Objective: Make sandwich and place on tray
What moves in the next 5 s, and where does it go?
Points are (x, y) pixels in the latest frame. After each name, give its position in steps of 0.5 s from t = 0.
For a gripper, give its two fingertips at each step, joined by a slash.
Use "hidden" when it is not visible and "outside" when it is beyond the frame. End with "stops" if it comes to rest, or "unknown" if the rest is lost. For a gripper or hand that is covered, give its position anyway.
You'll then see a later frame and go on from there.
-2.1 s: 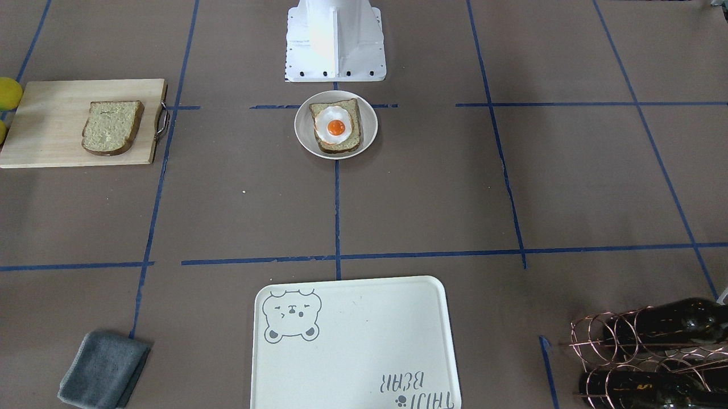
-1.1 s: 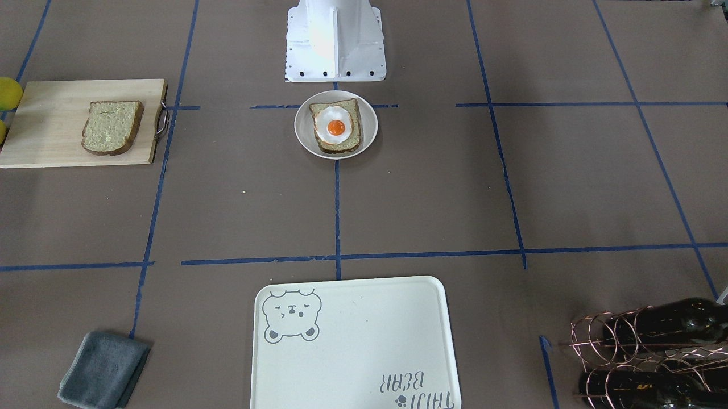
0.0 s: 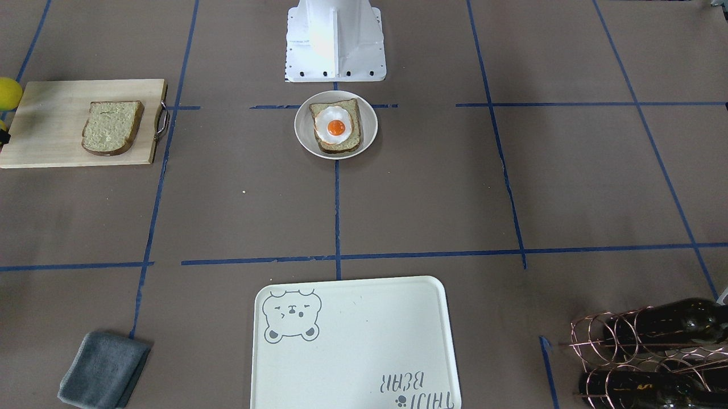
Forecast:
plain bread slice: (113, 127) (113, 127) (113, 127) (113, 127) (113, 127) (113, 127) (114, 126) (118, 120) (123, 114) (142, 110) (213, 114)
robot's right gripper: (9, 140)/outside (67, 133)/(30, 143) (97, 131)/(64, 139) (99, 126)/(74, 132) (96, 119)/(74, 125) (99, 124)/(77, 130) (100, 125)/(83, 129) (96, 125)/(92, 126) (98, 121)/(95, 122) (111, 109)/(109, 110) (167, 122)/(165, 123)

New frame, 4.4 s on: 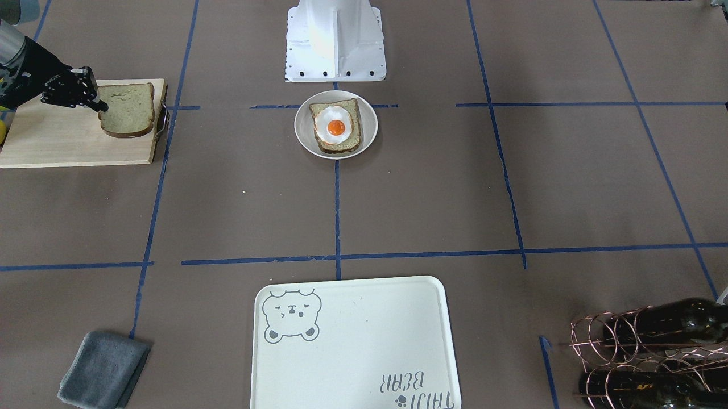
plain bread slice: (126, 109) (197, 113) (268, 117) (308, 119) (320, 120) (332, 120) stops
robot's left gripper: outside outside outside outside outside outside outside outside outside (725, 164)/(679, 141) (578, 159)/(542, 136)
robot's right gripper: (107, 110)/(105, 111) (151, 118)/(149, 119) (241, 127)/(239, 128) (312, 114)/(309, 115) (322, 111)/(320, 112) (319, 118)/(317, 119) (319, 119)/(302, 126) (276, 149)/(238, 159) (170, 183)/(124, 195) (20, 186)/outside outside

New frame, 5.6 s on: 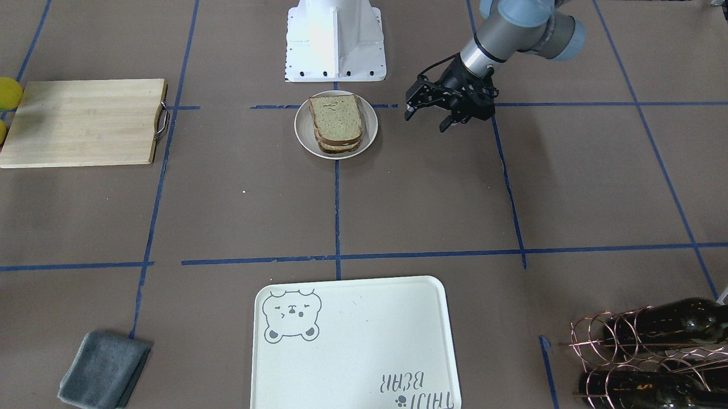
plain bread slice: (337, 119) (337, 119) (335, 119) (333, 118) (331, 117) (331, 154) (333, 215) (336, 276) (336, 313) (336, 333) (333, 340)
white round plate: (336, 125) (336, 125) (335, 125) (333, 124) (332, 123) (334, 161) (340, 224) (345, 288) (347, 325) (346, 345) (346, 352)
bread slice with egg topping: (337, 126) (337, 126) (336, 126) (334, 125) (332, 124) (335, 162) (341, 225) (347, 289) (349, 326) (348, 345) (348, 351)
robot's left gripper: (441, 131)/(409, 119) (400, 134)/(378, 130) (386, 128)/(371, 126) (380, 127)/(366, 124) (372, 125)/(371, 125) (375, 133)/(374, 133) (391, 185)/(390, 185) (402, 273)/(401, 273) (404, 329)/(402, 329) (401, 340)/(388, 340) (416, 341)/(373, 335)

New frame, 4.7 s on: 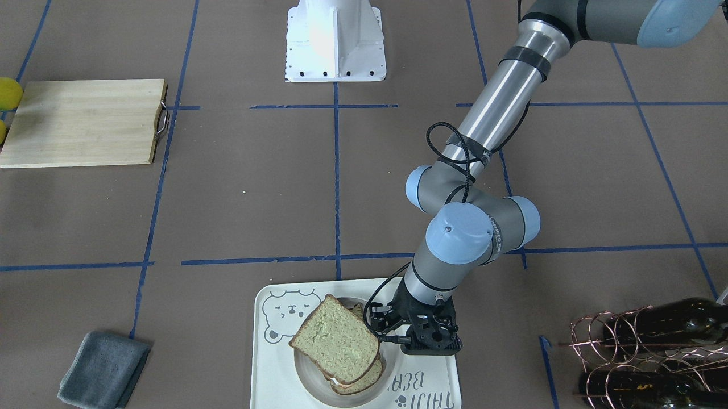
robot's left gripper: (403, 339)/(382, 338) (424, 341)/(378, 332) (495, 307)/(446, 293) (606, 228)/(558, 208) outside/(681, 164) outside outside outside stops

